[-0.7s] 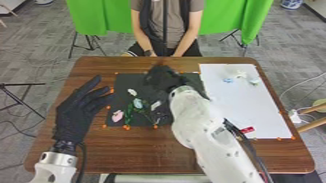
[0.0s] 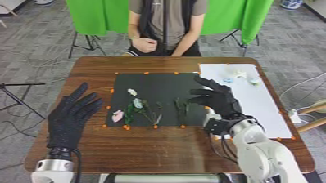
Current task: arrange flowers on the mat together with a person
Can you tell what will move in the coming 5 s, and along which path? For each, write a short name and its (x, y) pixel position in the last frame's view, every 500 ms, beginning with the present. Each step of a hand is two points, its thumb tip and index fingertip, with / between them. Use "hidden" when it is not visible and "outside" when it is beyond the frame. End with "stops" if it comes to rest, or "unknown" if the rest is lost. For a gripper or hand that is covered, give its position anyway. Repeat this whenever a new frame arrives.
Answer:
small blue flower: (228, 80) (228, 80) (215, 83) (161, 93) (155, 98) stops
left robot hand: (101, 101)/(95, 94) (104, 101)/(98, 94) (107, 101)/(101, 94) (108, 103)/(104, 96) (110, 103)/(104, 96) (110, 103)/(105, 96) (111, 102)/(106, 96) (111, 101)/(107, 93) (112, 98)/(107, 91) stops
right robot hand: (187, 101)/(190, 91) (185, 99)/(188, 90) (184, 98)/(187, 89) (185, 99)/(188, 90) (184, 101)/(187, 91) (214, 102)/(213, 93) (255, 89)/(247, 80) (255, 85)/(250, 78) (253, 86)/(251, 80) (250, 88)/(248, 82) (246, 85)/(242, 80)
person's hand with wristwatch: (155, 42)/(155, 48) (194, 64)/(197, 66) (213, 82)/(217, 83) (161, 77)/(160, 85) (153, 43)/(153, 49) outside outside outside outside outside outside

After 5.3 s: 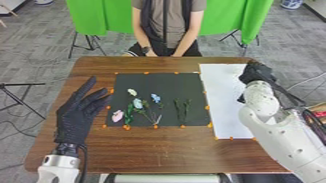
pale mint flower: hidden (184, 83) (184, 97) stops
white flower: (239, 74) (239, 74) (239, 74) (239, 74) (239, 74) (239, 74) (239, 74) (239, 74) (209, 106) (202, 114) (202, 114)
left robot hand: (112, 97)/(107, 90) (112, 97)/(107, 90) (111, 97)/(106, 90) (112, 98)/(107, 90) (111, 100)/(105, 92) (109, 102)/(104, 94) (107, 104)/(102, 96) (106, 104)/(100, 96) (106, 105)/(101, 97) stops
right robot hand: (243, 83)/(239, 78) (185, 87)/(182, 80) (185, 99)/(181, 94) (186, 99)/(179, 94) (183, 95)/(172, 89) (183, 99)/(181, 91) (183, 102)/(188, 92) (186, 103)/(190, 93) stops
person's hand with wristwatch: outside outside outside outside outside outside (170, 43)/(171, 48) (225, 66)/(229, 71) (209, 89)/(208, 99) (167, 43)/(165, 48) outside

